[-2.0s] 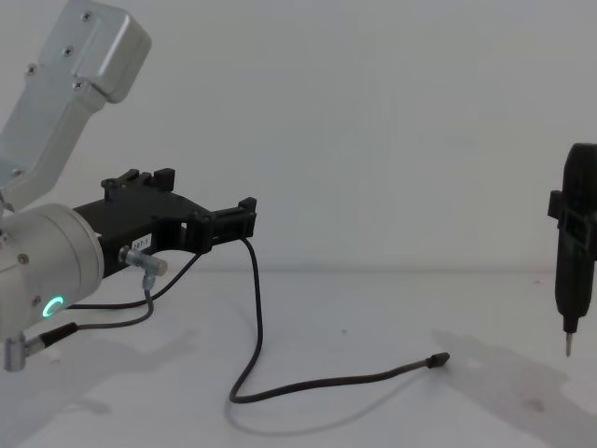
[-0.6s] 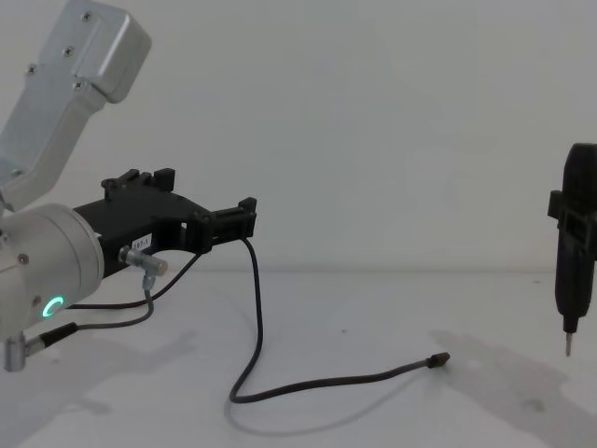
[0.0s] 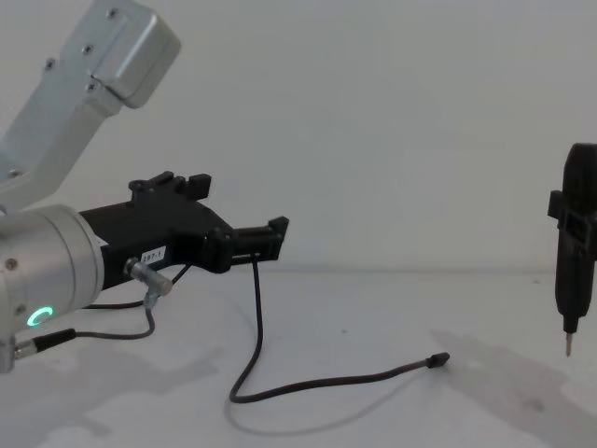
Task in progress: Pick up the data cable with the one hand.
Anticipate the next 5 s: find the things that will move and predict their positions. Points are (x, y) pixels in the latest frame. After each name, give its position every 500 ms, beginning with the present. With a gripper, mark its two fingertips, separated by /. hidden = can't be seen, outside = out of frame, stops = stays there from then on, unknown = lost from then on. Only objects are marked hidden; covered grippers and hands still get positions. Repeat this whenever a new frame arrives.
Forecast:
black data cable: (254, 334) (254, 334) (254, 334) (254, 334) (254, 334) (254, 334) (254, 334) (250, 332) (246, 329) (242, 325) (240, 322)
left gripper: (201, 184)/(281, 226) (246, 208)/(312, 274) (282, 255)/(334, 342) (303, 275)/(361, 364) (325, 296)/(388, 387) (329, 304)/(392, 391) (340, 307)/(403, 390) (348, 317)/(396, 380) (356, 328)/(386, 367) (363, 340)/(375, 354) (367, 336)/(375, 345)

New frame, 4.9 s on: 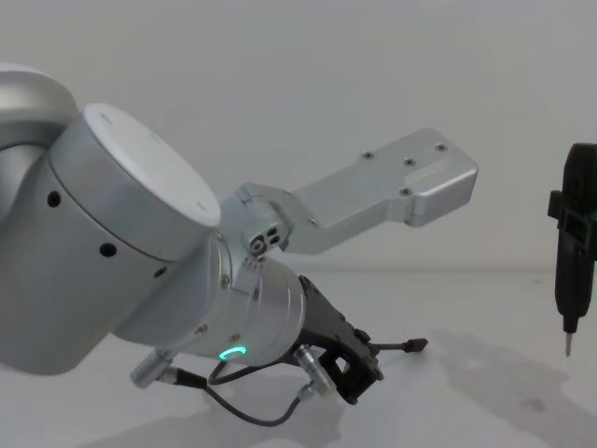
black data cable: (241, 325) (239, 310) (241, 279) (239, 264) (237, 252) stops
black test pen: (576, 238) (581, 207) (593, 138) (595, 100) (594, 73) (579, 86) (565, 99) (557, 102) stops
left gripper: (365, 343)/(373, 352) (375, 309)/(383, 318) (376, 246)/(383, 256) (359, 220)/(366, 231) (345, 199)/(352, 211) (342, 197)/(347, 209) (338, 195)/(343, 208) stops
right gripper: (554, 203)/(573, 222) (559, 173)/(578, 190) (577, 89)/(595, 101) outside outside outside (566, 40)/(587, 56) (565, 36)/(585, 52) (562, 30)/(583, 46) stops

